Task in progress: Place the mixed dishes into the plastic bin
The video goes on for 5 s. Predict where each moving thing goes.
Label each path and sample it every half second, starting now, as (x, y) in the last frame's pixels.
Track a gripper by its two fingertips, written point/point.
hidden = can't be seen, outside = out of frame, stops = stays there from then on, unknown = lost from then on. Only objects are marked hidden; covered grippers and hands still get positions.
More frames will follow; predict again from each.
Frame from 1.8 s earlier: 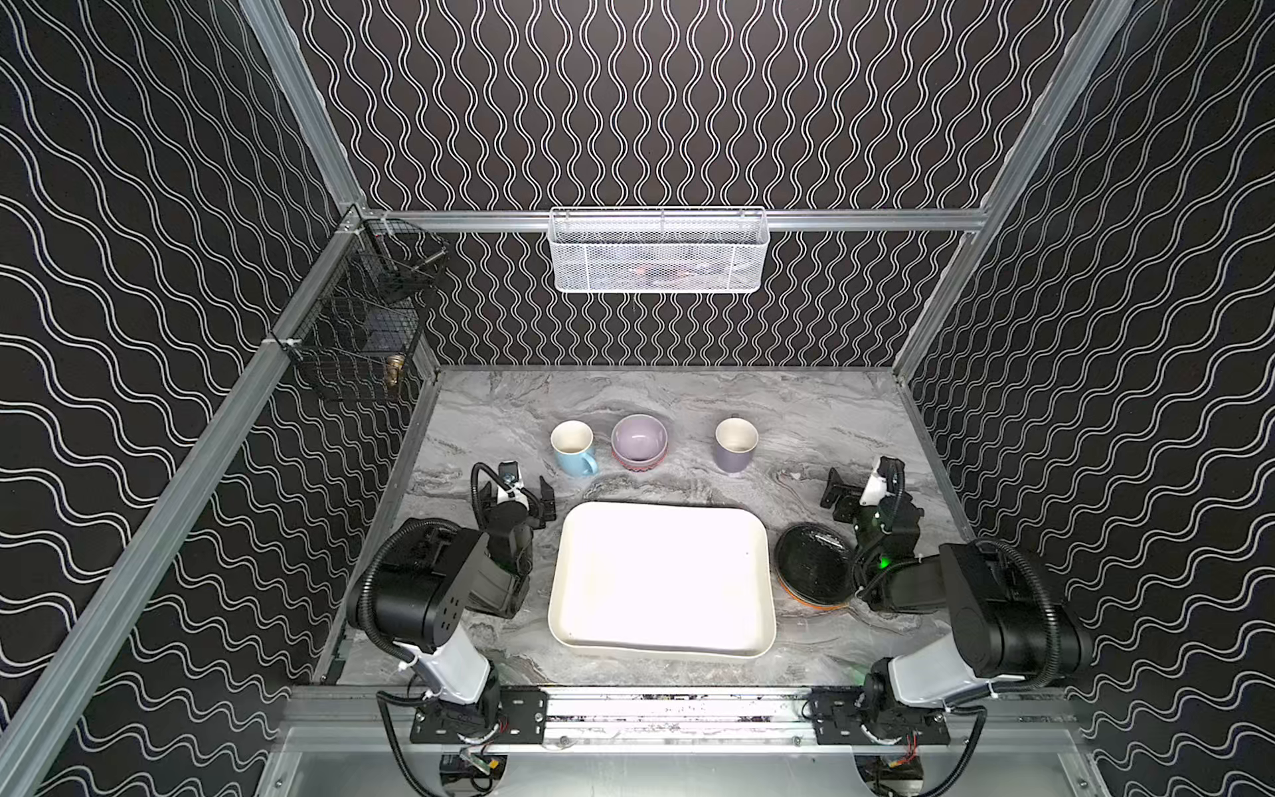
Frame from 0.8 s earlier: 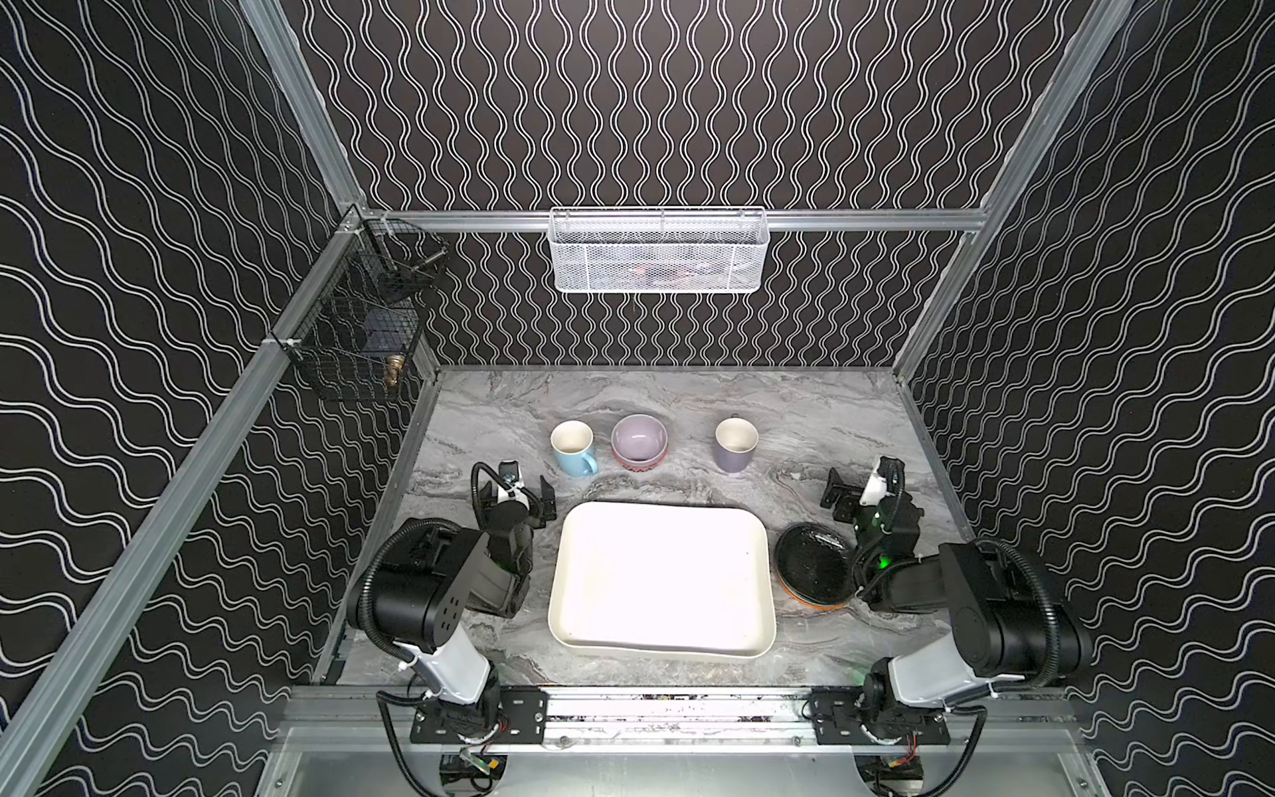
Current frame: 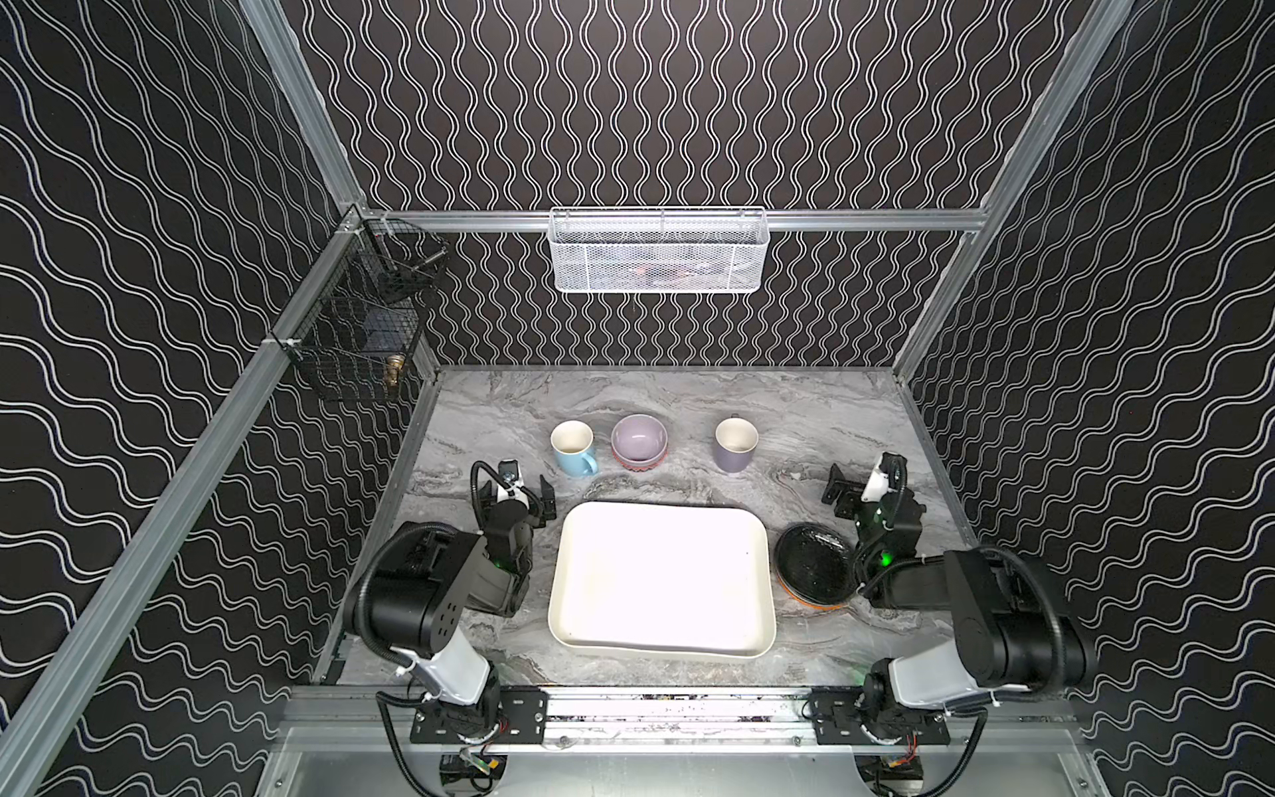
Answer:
light blue mug: (574, 446) (574, 446) (574, 446) (574, 446) (576, 445) (573, 431) (590, 450) (599, 504) (594, 529) stops
robot's left gripper: (491, 483)/(540, 478) (490, 409)/(542, 404) (525, 413)/(563, 405) (538, 439)/(565, 434) (553, 445)/(562, 443) (554, 441)/(558, 440) (562, 450)/(567, 449) (572, 509)/(577, 509) (570, 530)/(575, 530) (563, 525)/(576, 524) (562, 507)/(589, 504)
robot's right gripper: (835, 466)/(884, 476) (841, 378)/(886, 398) (748, 408)/(793, 420) (746, 425)/(791, 437) (742, 431)/(788, 443) (743, 434)/(788, 446) (741, 444)/(786, 455) (745, 464)/(790, 475) (745, 466)/(791, 478) (741, 465)/(787, 476) (750, 473)/(797, 484)

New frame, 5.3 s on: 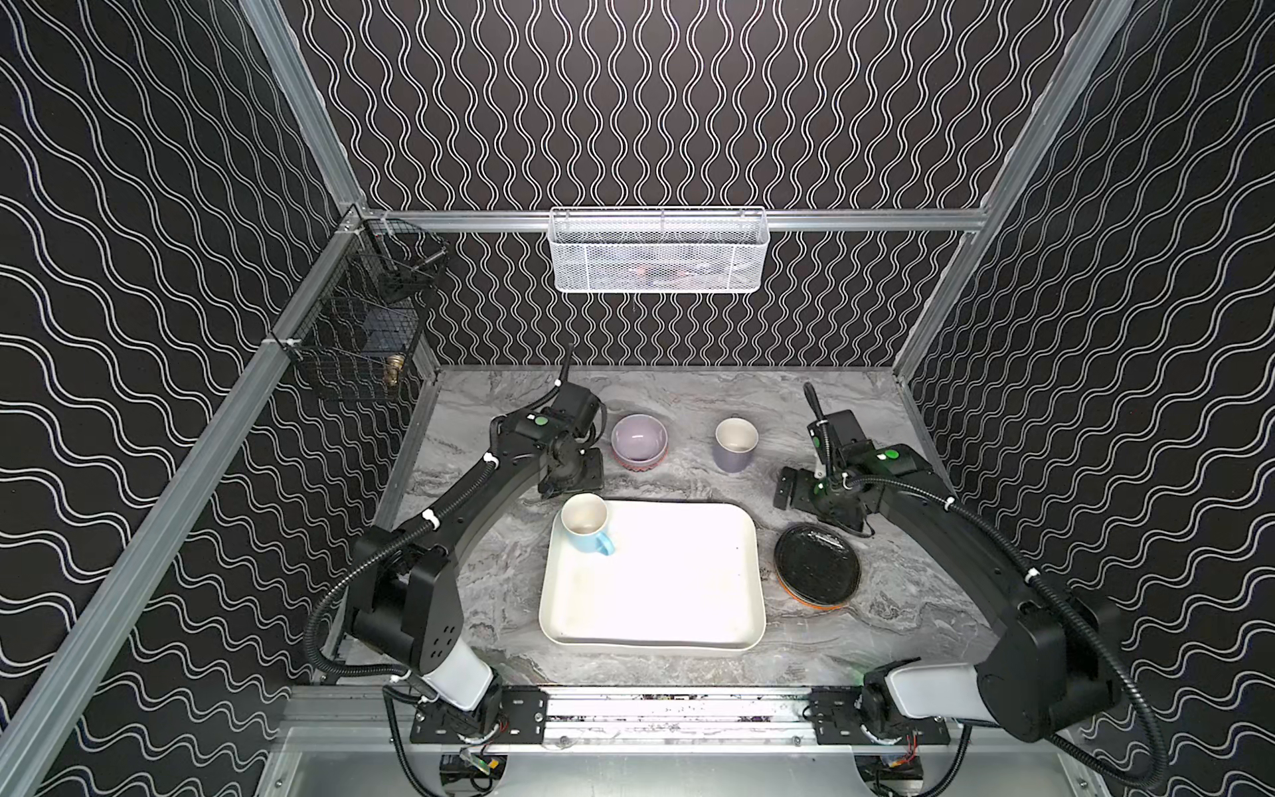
clear smoky plate: (817, 562) (817, 562) (817, 562) (817, 562) (817, 562) (817, 562) (815, 560) (805, 551) (794, 541) stops
black plate: (817, 564) (817, 564) (817, 564) (817, 564) (817, 564) (817, 564) (815, 562) (807, 555) (794, 545) stops
orange plate: (815, 570) (815, 570) (815, 570) (815, 570) (815, 570) (815, 570) (813, 568) (805, 561) (794, 551) stops
robot's left gripper: (568, 488)/(598, 484) (619, 470)/(651, 471) (658, 470)/(691, 474) (658, 470)/(690, 474) (665, 469)/(697, 473) (647, 459)/(679, 462) (618, 445)/(649, 446) (597, 441)/(628, 440) (593, 441)/(623, 439) (585, 454)/(615, 452) (576, 470)/(626, 465)
robot's right gripper: (777, 499)/(827, 516) (815, 553)/(865, 586) (825, 579)/(858, 606) (825, 575)/(847, 592) (835, 572)/(874, 603) (835, 554)/(874, 583) (828, 570)/(866, 600) (811, 555)/(843, 583) (802, 518)/(831, 541) (816, 534)/(839, 549) (819, 549)/(836, 559)

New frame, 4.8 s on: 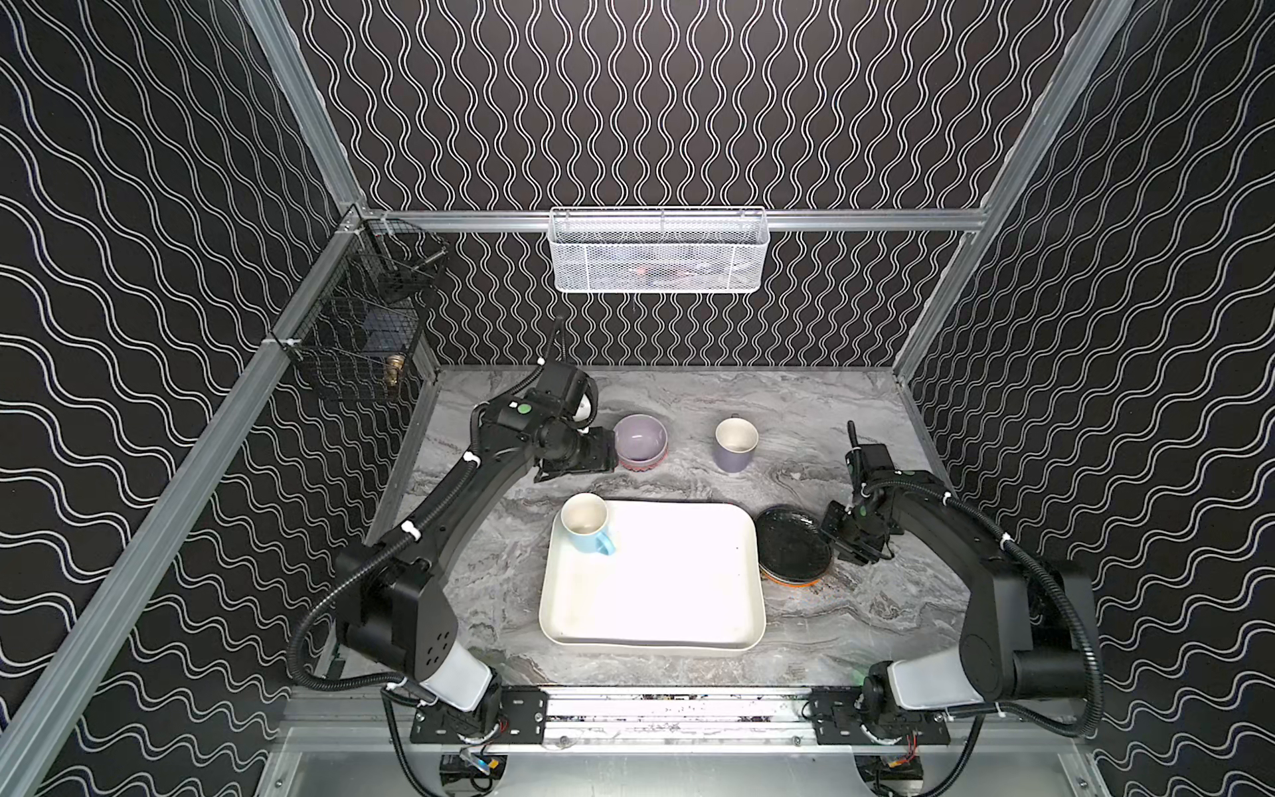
clear smoky plate: (793, 540) (793, 538) (793, 530) (795, 526) (803, 514) (801, 478) (743, 505) (716, 524) (709, 538) (703, 552) (703, 558)
robot's left gripper: (583, 464)/(617, 461) (580, 475)/(629, 470) (588, 479)/(634, 471) (593, 468)/(639, 460) (593, 459)/(640, 451) (588, 450)/(636, 441) (575, 457)/(625, 449) stops
robot's right gripper: (817, 544)/(837, 556) (824, 554)/(832, 559) (830, 552)/(832, 554) (835, 542)/(837, 543) (839, 527)/(841, 528) (838, 495)/(839, 496) (780, 512)/(781, 513) (743, 533)/(745, 534) (742, 554)/(744, 555) stops

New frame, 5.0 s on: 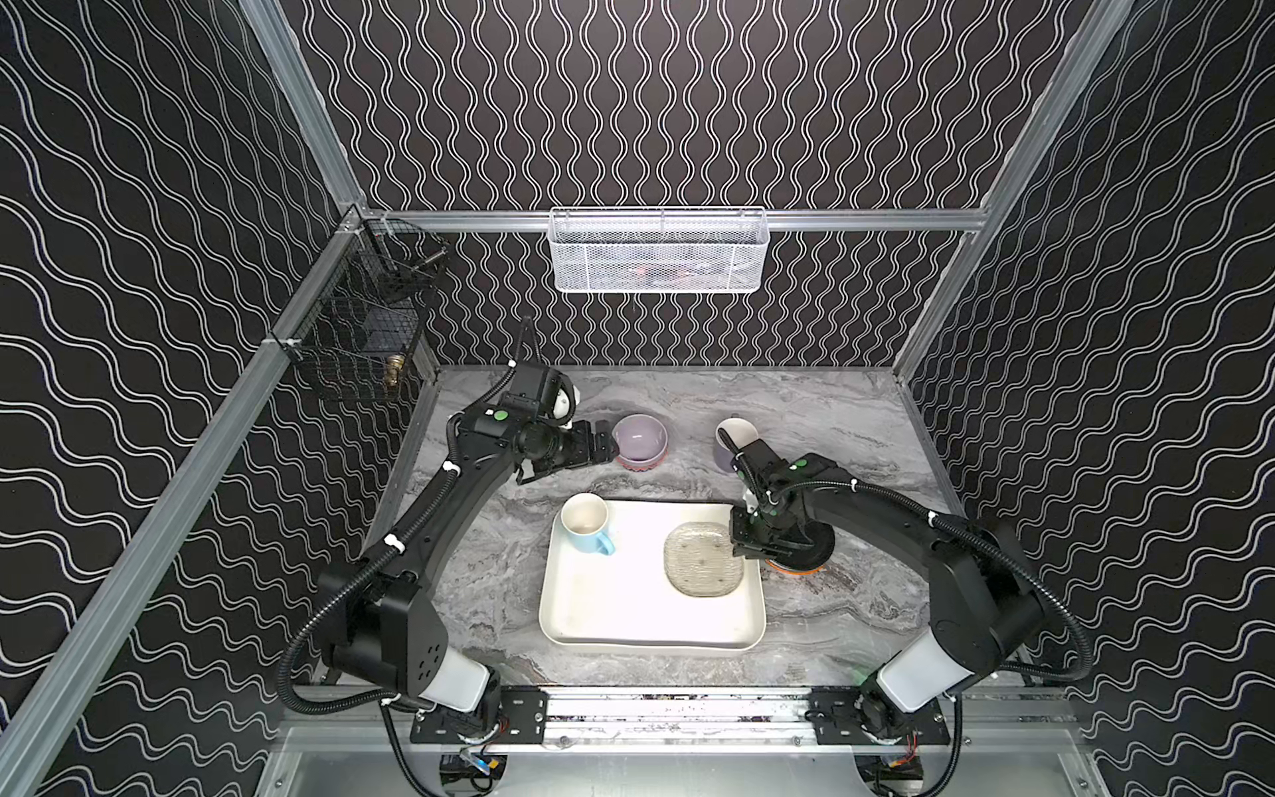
robot's left gripper: (571, 461)/(618, 451) (586, 452)/(631, 443) (638, 447)/(685, 450) (650, 447)/(698, 450) (676, 458)/(723, 464) (679, 457)/(725, 464) (678, 460)/(723, 467) (674, 464)/(720, 472) (674, 465)/(720, 472) (685, 461)/(728, 468) (726, 485)/(765, 500)
robot's right gripper: (735, 553)/(746, 556) (790, 522)/(807, 529) (821, 547)/(837, 556) (827, 544)/(837, 550) (831, 543)/(834, 544) (834, 540)/(839, 543) (830, 532)/(842, 540) stops

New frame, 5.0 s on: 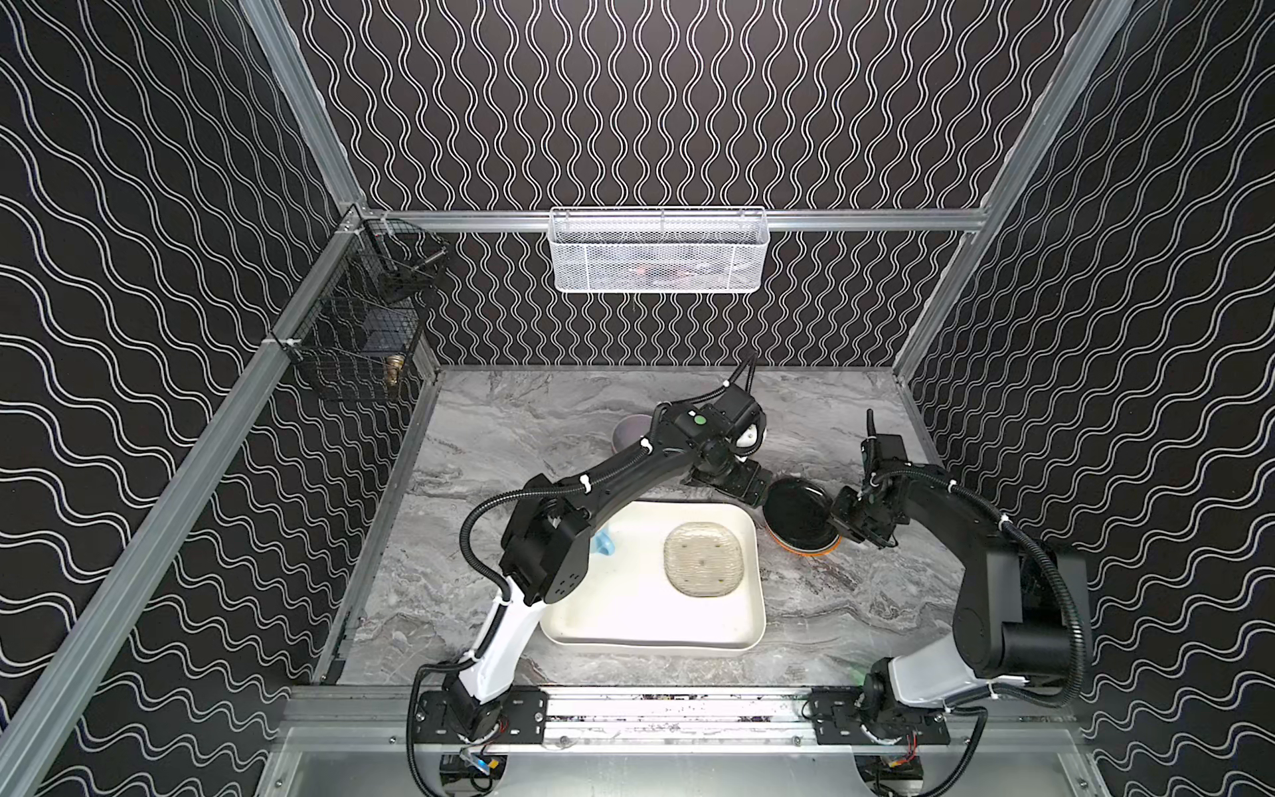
black plate: (801, 514) (799, 514) (796, 512) (793, 510) (793, 510) (793, 510) (793, 510) (789, 521) (789, 518) (780, 502) (766, 497)
robot's left gripper: (726, 485)/(765, 500) (725, 477)/(762, 493) (719, 479)/(746, 489) (724, 488)/(748, 496) (739, 500)/(754, 505) (742, 500)/(761, 506) (753, 501)/(767, 504) (755, 500)/(759, 501) (757, 494)/(760, 495) (758, 478)/(762, 479) (748, 462)/(751, 462)
robot's right gripper: (839, 532)/(840, 532) (828, 527)/(839, 535) (830, 515)/(834, 519) (827, 516)/(829, 517) (830, 516)/(836, 521) (831, 521)/(839, 527) (833, 522)/(841, 528) (835, 522)/(844, 528) (838, 520)/(846, 526) (840, 518)/(848, 524) (831, 505)/(853, 522)

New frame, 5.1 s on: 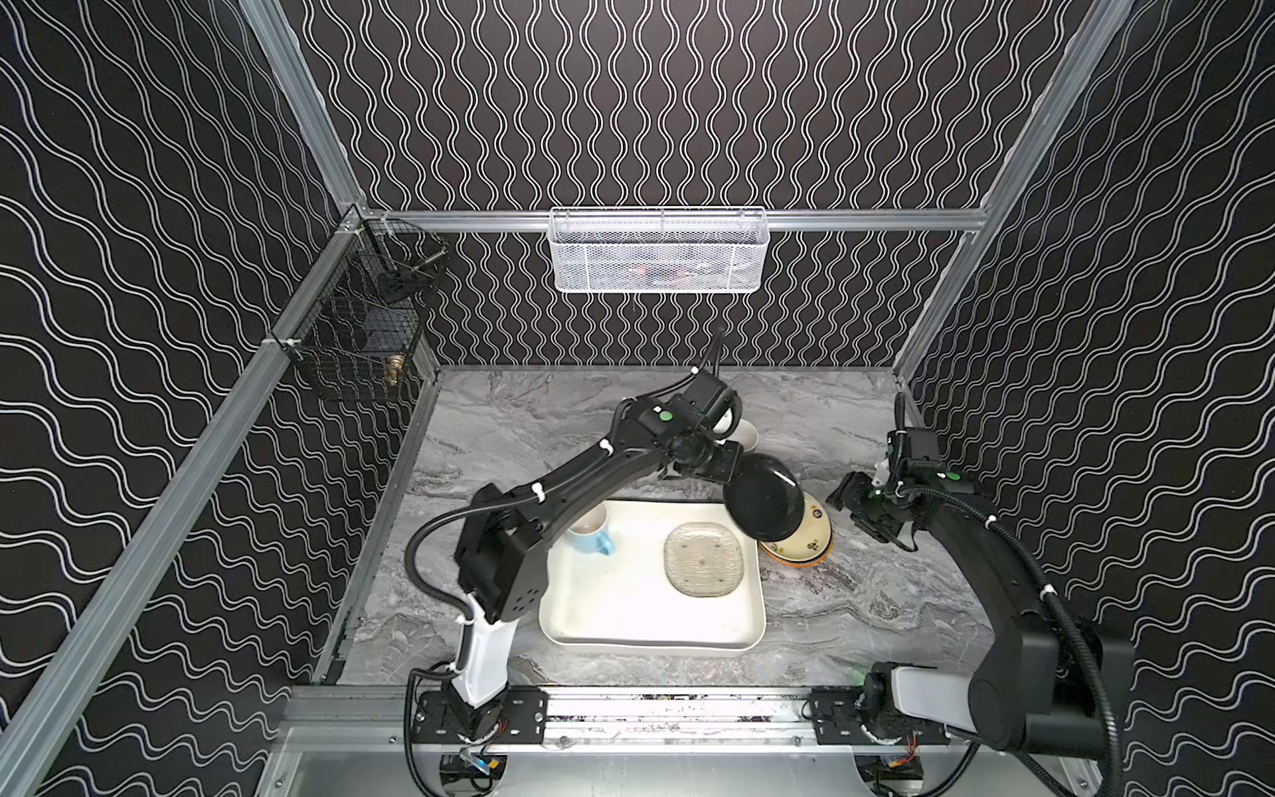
black plate: (763, 496) (721, 535) (701, 548) (702, 553) (704, 558) stops
robot's left gripper: (730, 472)/(733, 473) (683, 517)/(686, 518) (667, 529)/(670, 529) (669, 535)/(672, 535) (667, 538)/(679, 540) (665, 538)/(678, 540) (673, 545)/(676, 546) (665, 535)/(672, 536) (665, 543)/(671, 545) stops
robot's right gripper: (828, 501)/(855, 521) (804, 499)/(850, 526) (780, 510)/(827, 532) stops

